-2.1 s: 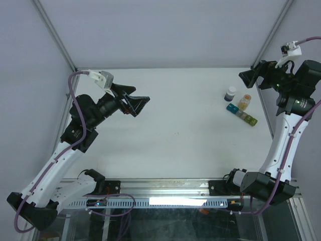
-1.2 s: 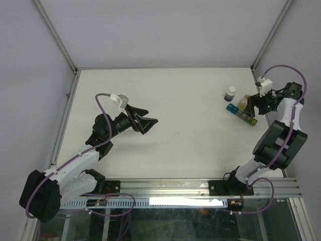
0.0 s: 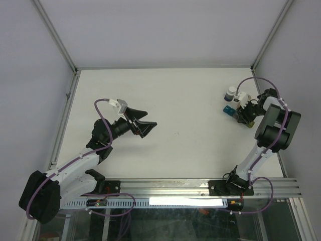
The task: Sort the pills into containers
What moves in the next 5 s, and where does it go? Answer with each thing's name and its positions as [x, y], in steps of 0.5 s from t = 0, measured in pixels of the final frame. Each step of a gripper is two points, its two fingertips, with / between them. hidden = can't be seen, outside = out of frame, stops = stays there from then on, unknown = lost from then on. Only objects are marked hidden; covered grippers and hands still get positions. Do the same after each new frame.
multicolored pill organizer: [239, 116] [210, 130] [185, 144] stops
robot's left gripper: [147, 112]/[156, 122] [150, 121]/[157, 134] [163, 137]/[168, 156] [164, 140]/[170, 156] [168, 140]/[173, 155] [171, 140]/[174, 151] [172, 142]/[174, 151] stops
robot's right gripper: [238, 121]/[241, 116] [208, 131]/[208, 125] [186, 147]/[184, 141] [185, 147]/[183, 132] [186, 150]/[183, 135] [181, 151]/[178, 138] [180, 150]/[177, 139] [180, 149]/[178, 141] [180, 150]/[178, 141] [180, 148]/[178, 142] [179, 147]/[179, 140]

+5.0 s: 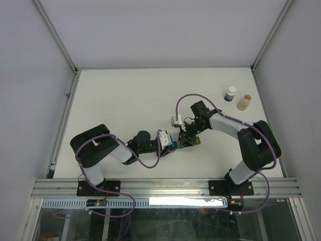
clear bottle of yellow pills: [244, 102] [244, 102] [244, 102] [244, 102] [244, 102] [244, 102] [244, 102] [245, 102] [220, 91] [195, 102] [193, 105]
robot's left gripper: [173, 143]/[175, 150] [173, 145]/[174, 152] [173, 145]/[174, 152] [171, 133]/[177, 148] [173, 99]/[184, 114] [194, 68]/[202, 87] [195, 83]/[200, 100] [194, 87]/[200, 104] [188, 86]/[192, 103] [184, 93]/[188, 110] [183, 93]/[187, 111]
robot's right gripper: [179, 146]/[179, 140] [179, 136]/[180, 130] [179, 137]/[180, 132] [193, 118]/[198, 107] [219, 99]/[233, 91] [234, 87]/[250, 85] [241, 97]/[253, 97] [245, 98]/[252, 98] [220, 87]/[226, 85] [196, 98]/[200, 95] [195, 100]/[199, 97]

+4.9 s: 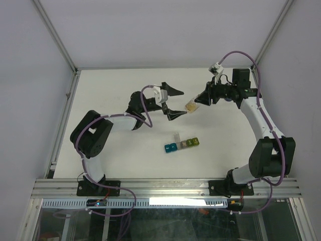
clear bottle of yellow pills: [193, 105] [193, 105] [193, 106] [189, 105] [188, 106] [188, 106] [187, 107] [186, 107] [186, 107] [186, 108] [187, 112]
robot's left gripper: [184, 94]/[187, 112] [183, 93]/[187, 110] [183, 93]/[188, 109] [188, 97]/[192, 112] [191, 100]/[194, 112] [193, 104]/[194, 111] [190, 106]/[191, 114] [188, 107]/[189, 115] [188, 107]/[189, 115] [188, 108]/[189, 115] [188, 111]/[188, 119]
robot's right gripper: [195, 100]/[199, 96] [195, 100]/[198, 97] [195, 101]/[198, 98] [191, 102]/[194, 99] [190, 103]/[192, 99] [190, 103]/[193, 99] [189, 106]/[196, 97] [189, 107]/[196, 99] [189, 107]/[194, 103] [189, 108]/[192, 105] [192, 115]/[192, 108]

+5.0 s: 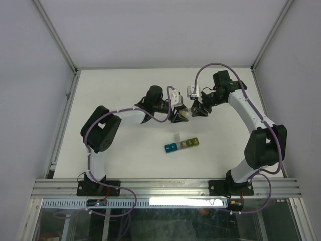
robot's right gripper: [192, 115]/[192, 108] [192, 109]/[198, 94] [193, 106]/[201, 100] [189, 108]/[194, 104] [189, 109]/[193, 106] [190, 112]/[192, 108] [187, 119]/[188, 104] [193, 109]/[199, 99] [186, 114]/[193, 108] [188, 113]/[192, 108] [188, 111]/[192, 108]

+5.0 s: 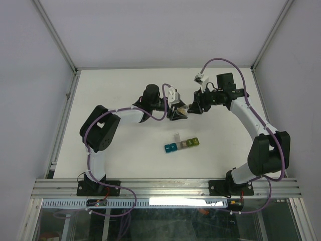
robot's right gripper: [188, 111]/[192, 108] [190, 113]/[192, 107] [189, 119]/[191, 103] [191, 111]/[197, 103] [188, 112]/[193, 107] [189, 114]/[190, 108] [190, 115]/[190, 108] [193, 119]/[195, 102] [194, 112]/[198, 102] [189, 112]/[195, 105] [189, 110]/[192, 107]

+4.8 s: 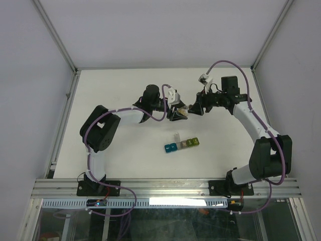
robot's right gripper: [188, 111]/[193, 106] [189, 110]/[192, 107] [192, 113]/[192, 106] [193, 119]/[193, 102] [190, 113]/[197, 105] [188, 111]/[192, 107] [189, 113]/[191, 107] [192, 117]/[189, 106] [191, 116]/[195, 100] [189, 112]/[196, 104] [188, 112]/[191, 109]

